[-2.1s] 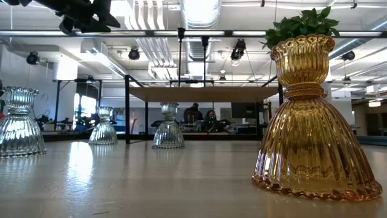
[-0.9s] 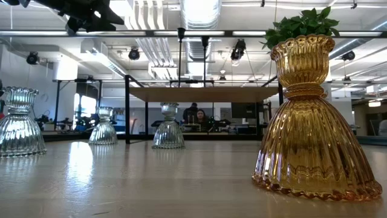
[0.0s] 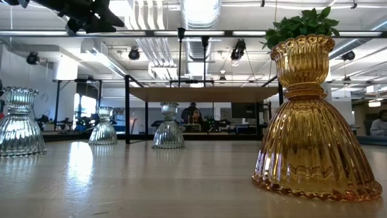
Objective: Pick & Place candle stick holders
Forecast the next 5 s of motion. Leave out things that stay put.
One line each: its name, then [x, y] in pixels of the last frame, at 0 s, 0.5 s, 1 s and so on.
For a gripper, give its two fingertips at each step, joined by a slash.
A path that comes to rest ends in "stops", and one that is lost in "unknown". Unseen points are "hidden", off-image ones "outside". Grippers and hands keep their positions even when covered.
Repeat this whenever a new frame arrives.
black metal candlestick holder: hidden hidden hidden hidden hidden hidden hidden hidden [302, 15] [242, 15] [220, 25]
robot's left gripper: [116, 29]/[123, 24] [116, 29]/[123, 24] [116, 29]/[123, 24] [116, 29]/[123, 24] [116, 29]/[123, 24] [116, 29]/[123, 24] [117, 28]/[124, 23] [144, 13]/[145, 3] [179, 15]/[179, 4] outside outside

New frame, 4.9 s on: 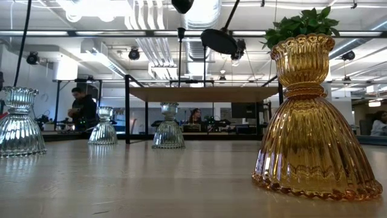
black metal candlestick holder: [224, 27] [207, 19] [207, 18] [209, 17] [210, 17] hidden hidden hidden hidden hidden hidden
robot's left gripper: outside outside [221, 11]/outside [222, 5]/[222, 5] [225, 1]/[225, 1] outside outside outside outside stops

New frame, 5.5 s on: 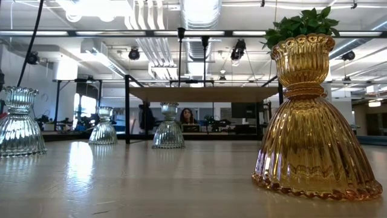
black metal candlestick holder: hidden hidden hidden [242, 7] [238, 37] [232, 57] [231, 64] [232, 67] stops
robot's left gripper: outside outside outside [179, 3]/outside outside [143, 4]/outside stops
robot's right gripper: outside outside outside outside [234, 25]/[234, 25] [229, 47]/[229, 47] [228, 57]/[228, 57] [229, 64]/[229, 64] [229, 65]/[229, 65] [228, 69]/[230, 70] [226, 69]/[228, 70]

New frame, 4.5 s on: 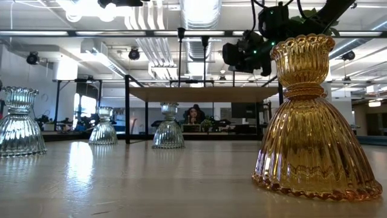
robot's left gripper: [143, 5]/[149, 0] [143, 5]/[149, 0] [143, 5]/[149, 0] [143, 5]/[149, 0] [143, 5]/[149, 0] [143, 5]/[149, 0] [142, 12]/[148, 8] [141, 16]/[147, 12] stops
robot's right gripper: [228, 69]/[230, 70] [226, 69]/[228, 70] [225, 69]/[231, 71] [233, 62]/[240, 66] [245, 37]/[249, 45] outside/[257, 3] outside/[302, 3] [323, 47]/[320, 52] [333, 88]/[328, 91] [320, 101]/[314, 103] [295, 72]/[291, 75]

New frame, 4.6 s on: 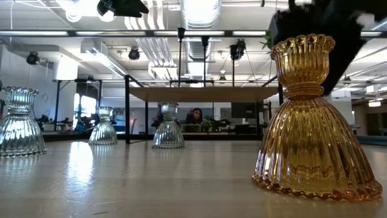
amber glass candle holder: hidden hidden hidden hidden [273, 81] [269, 80] [261, 78] [253, 76] [255, 78] [254, 79] [253, 80]
robot's right gripper: [323, 94]/[317, 97] [302, 81]/[298, 83] [309, 94]/[304, 96] [304, 106]/[302, 107] [291, 82]/[290, 82] [258, 40]/[258, 40] [257, 50]/[257, 50] [255, 65]/[254, 65] [256, 67]/[256, 67] [253, 71]/[253, 71] [250, 72]/[250, 72]

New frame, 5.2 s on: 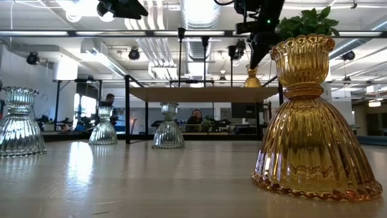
robot's right gripper: [251, 72]/[250, 72] [251, 73]/[251, 73] [253, 73]/[253, 73] [253, 72]/[252, 72] [251, 70]/[250, 69] [251, 68]/[250, 67] [252, 63]/[251, 62] [251, 45]/[250, 45] [232, 14]/[232, 16] [204, 7]/[203, 13] [180, 60]/[179, 62]

